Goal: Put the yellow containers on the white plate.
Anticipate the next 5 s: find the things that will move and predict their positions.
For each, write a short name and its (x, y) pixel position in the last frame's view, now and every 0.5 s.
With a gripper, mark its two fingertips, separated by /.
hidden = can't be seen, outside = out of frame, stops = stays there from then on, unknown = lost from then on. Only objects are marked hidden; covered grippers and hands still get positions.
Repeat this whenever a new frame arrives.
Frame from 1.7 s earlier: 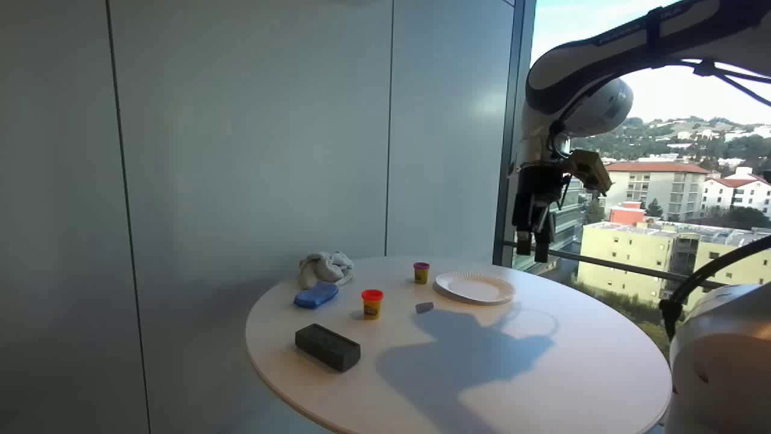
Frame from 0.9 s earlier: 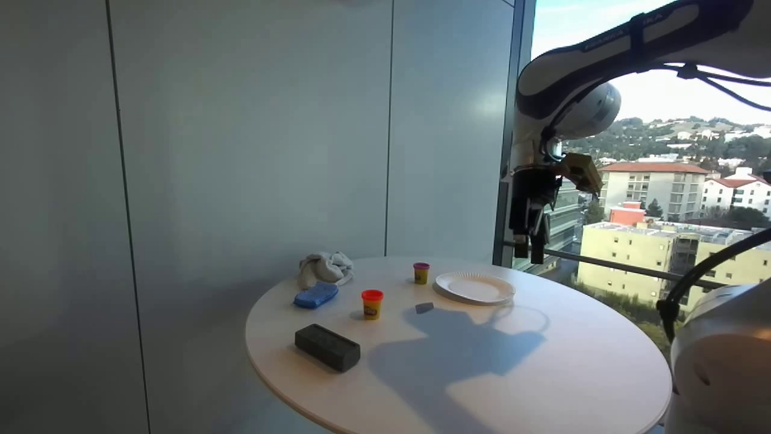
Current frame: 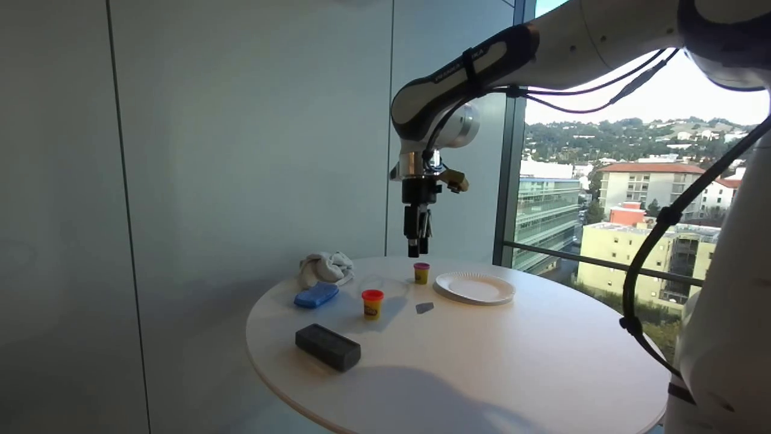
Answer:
yellow container with red lid: (372, 304) (372, 304) (372, 304) (373, 304) (373, 305) (370, 304) (370, 304) (370, 304) (369, 303) (388, 280) (436, 241)
gripper: (424, 253)/(415, 257) (391, 268)/(380, 273) (380, 286)/(369, 293) (381, 286)/(371, 295) (384, 293)/(375, 301) (382, 290)/(374, 298) (381, 290)/(374, 298) (373, 295)/(369, 304) (370, 301)/(367, 307) (379, 284)/(376, 290) (441, 232)/(435, 237)

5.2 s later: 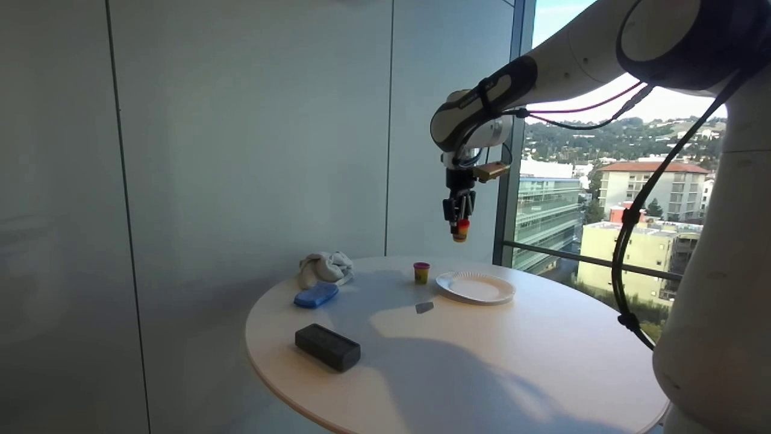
yellow container with red lid: (460, 230) (463, 253) (465, 271) (462, 276) stops
gripper: (463, 228)/(455, 234) (466, 253)/(456, 257) (471, 271)/(459, 275) (467, 276)/(455, 277) (465, 278)/(452, 279) (467, 267)/(446, 272) (439, 244)/(421, 252) (426, 253)/(409, 262) (432, 261)/(418, 272) stops

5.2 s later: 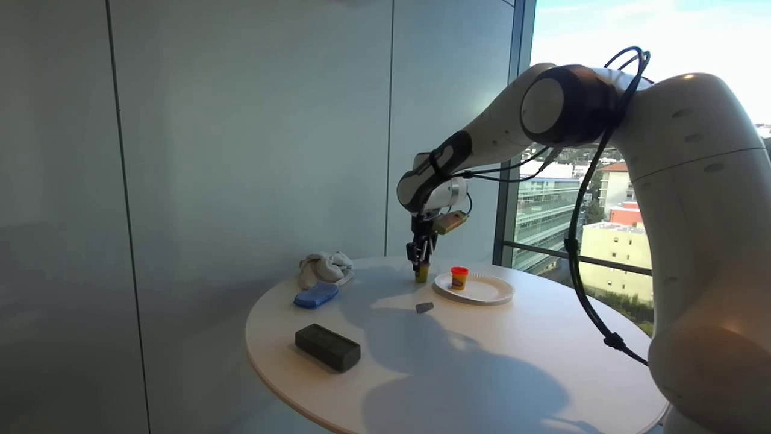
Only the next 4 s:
yellow container with purple lid: (422, 272) (425, 263) (446, 256) (471, 250) (480, 265) (486, 286) stops
gripper: (425, 264)/(417, 271) (426, 260)/(418, 266) (454, 233)/(445, 239) (479, 236)/(468, 241) (490, 269)/(477, 274) (495, 279)/(480, 283) (496, 276)/(474, 281) (498, 252)/(473, 261) (478, 223)/(456, 229)

